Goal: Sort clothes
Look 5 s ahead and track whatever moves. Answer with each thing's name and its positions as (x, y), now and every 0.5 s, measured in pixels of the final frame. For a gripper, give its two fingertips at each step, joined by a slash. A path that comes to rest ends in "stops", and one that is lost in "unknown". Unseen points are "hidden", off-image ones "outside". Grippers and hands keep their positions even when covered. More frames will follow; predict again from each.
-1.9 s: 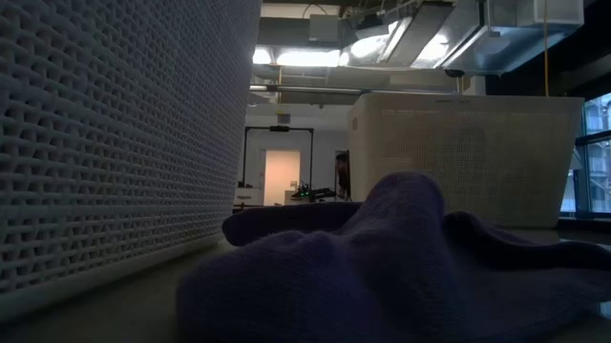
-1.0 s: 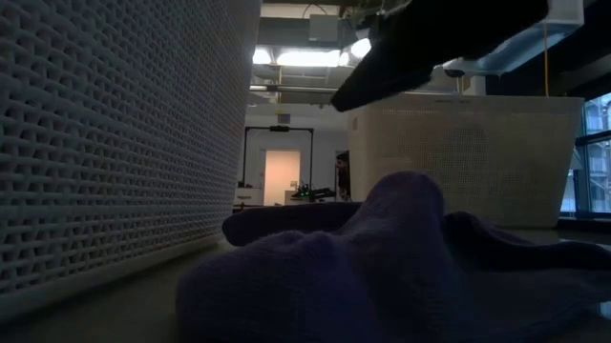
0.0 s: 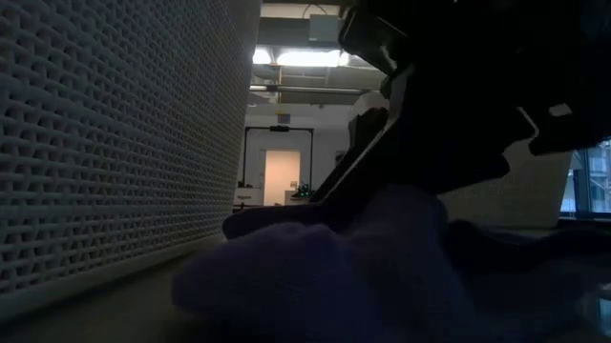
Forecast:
dark purple sock: (320, 227) (320, 219) (350, 122) (380, 25) hidden hidden hidden hidden hidden hidden hidden
black robot gripper: (293, 232)/(305, 216) (327, 225)/(330, 218) outside outside outside outside outside outside outside (459, 21)/(421, 21) (456, 147)/(402, 161)

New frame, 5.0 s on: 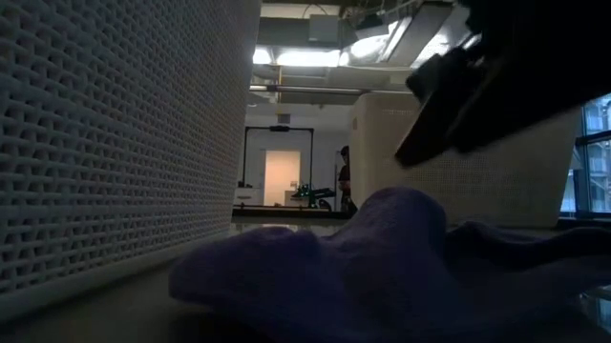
purple sock: (390, 272) (370, 271) (368, 241) hidden hidden hidden hidden hidden hidden hidden hidden
black robot gripper: (456, 147)/(402, 161) (415, 269)/(390, 243) (412, 202)/(403, 193) outside outside outside outside outside outside outside (432, 26)/(466, 62)

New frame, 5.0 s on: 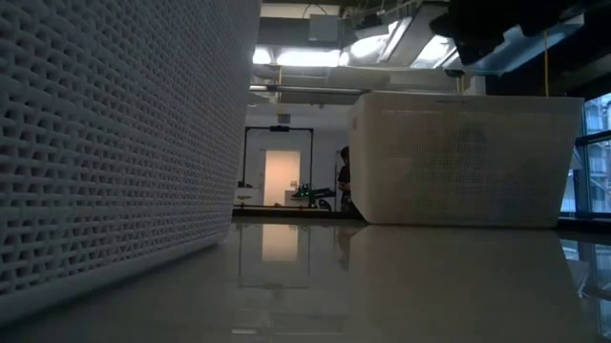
black robot gripper: (432, 26)/(466, 62) (445, 74)/(478, 100) (446, 98)/(476, 127) (471, 94)/(505, 132) (472, 110)/(510, 142) (473, 117)/(512, 146) stops

